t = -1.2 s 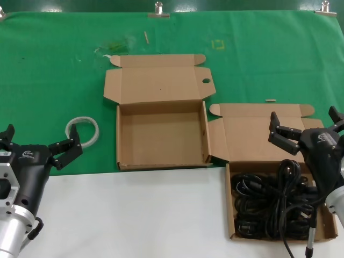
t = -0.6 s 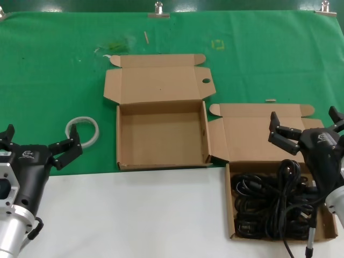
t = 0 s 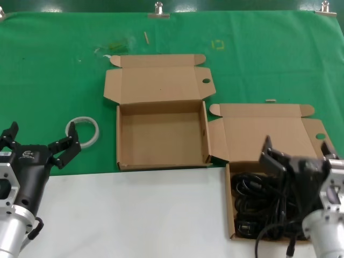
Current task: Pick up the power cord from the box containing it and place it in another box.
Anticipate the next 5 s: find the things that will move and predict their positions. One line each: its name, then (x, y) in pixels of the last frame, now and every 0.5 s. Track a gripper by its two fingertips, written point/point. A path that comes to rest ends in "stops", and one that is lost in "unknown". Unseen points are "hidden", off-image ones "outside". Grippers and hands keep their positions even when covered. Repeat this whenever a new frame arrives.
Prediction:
bundled black power cord: (283, 199) (283, 199) (283, 199) (283, 198) (281, 183) (259, 139) (216, 98) (195, 101) (173, 105) (169, 106) (169, 106)
robot's left gripper: (18, 128)/(68, 128) (25, 124)/(64, 124) (39, 122)/(51, 122) (43, 121)/(48, 121) stops
robot's right gripper: (268, 140)/(322, 145) (275, 167)/(318, 182) (275, 164)/(309, 177) (283, 168)/(295, 174) (292, 164)/(298, 167) (292, 102)/(297, 104) (231, 72)/(234, 74) (194, 82)/(197, 85) (187, 89)/(192, 93) (204, 68)/(219, 81) (262, 40)/(290, 56)

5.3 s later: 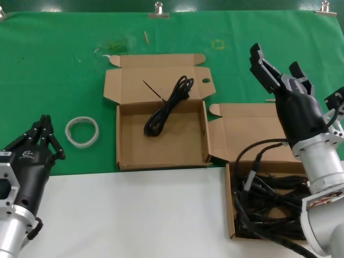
robot's left gripper: (43, 121)/(49, 121) (34, 122)/(57, 121) (26, 123)/(64, 123) (15, 127)/(72, 127) (12, 129)/(73, 129) stops
robot's right gripper: (261, 47)/(295, 64) (260, 67)/(302, 80) (262, 84)/(309, 92) (267, 99)/(317, 101) (272, 111)/(327, 109) (276, 116)/(332, 111) stops

